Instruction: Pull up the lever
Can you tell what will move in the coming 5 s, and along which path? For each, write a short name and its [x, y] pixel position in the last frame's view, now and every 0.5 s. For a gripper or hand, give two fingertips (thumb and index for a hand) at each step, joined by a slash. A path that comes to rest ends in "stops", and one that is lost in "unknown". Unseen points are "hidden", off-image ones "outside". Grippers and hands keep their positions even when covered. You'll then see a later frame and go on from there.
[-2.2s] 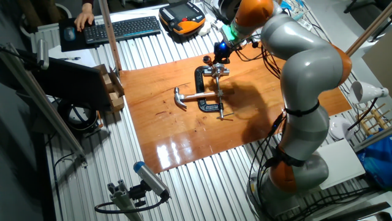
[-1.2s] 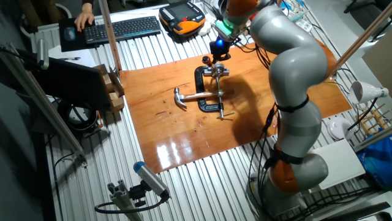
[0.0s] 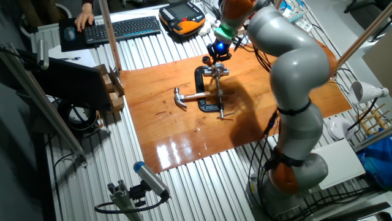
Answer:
gripper: [214, 63]/[214, 63] [214, 63]/[214, 63] [212, 64]/[212, 64] [204, 64]/[204, 64] [195, 64]/[195, 64] [195, 63]/[195, 63] [198, 64]/[198, 64] [199, 64]/[199, 64] [201, 61]/[201, 61] [203, 60]/[203, 60] [206, 59]/[206, 59]

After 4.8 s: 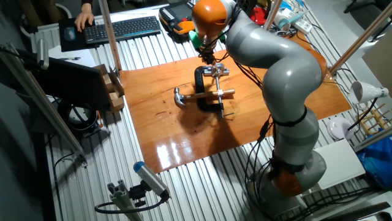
metal lever with brown wooden handle: [212, 61] [215, 60] [217, 60] [217, 60] [217, 60] [218, 60] [218, 60] [218, 60] [221, 59] [226, 59] [230, 60]
gripper: [204, 60]/[204, 60] [207, 59]/[207, 59] [211, 60]/[211, 60] [211, 59]/[211, 59] [212, 59]/[212, 59] [212, 59]/[212, 59] [212, 59]/[212, 59] [212, 59]/[212, 59] [214, 58]/[214, 58] [221, 57]/[221, 57] [226, 55]/[226, 55]

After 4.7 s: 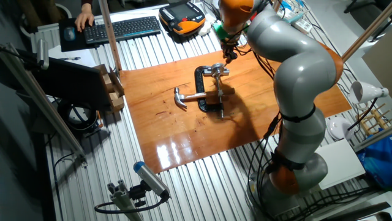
metal lever with brown wooden handle: [228, 60] [232, 60] [234, 61] [235, 61] stops
gripper: [225, 56]/[225, 56] [229, 56]/[229, 56] [231, 57]/[231, 57] [232, 58]/[232, 58] [232, 59]/[232, 59] [232, 59]/[232, 59] [229, 61]/[229, 61] [236, 59]/[236, 59] stops

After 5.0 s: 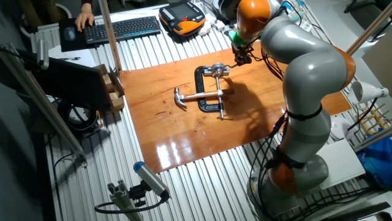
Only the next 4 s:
human hand: [91, 25]/[83, 29] [91, 25]/[83, 29] [91, 25]/[83, 29] [91, 25]/[83, 29] [91, 25]/[83, 29] [91, 25]/[83, 29] [90, 24]/[83, 28] [98, 19]/[94, 23] [136, 10]/[134, 17]
gripper: [236, 60]/[236, 60] [236, 60]/[236, 60] [236, 60]/[236, 60] [231, 60]/[231, 60] [227, 63]/[227, 63] [227, 64]/[227, 64] stops

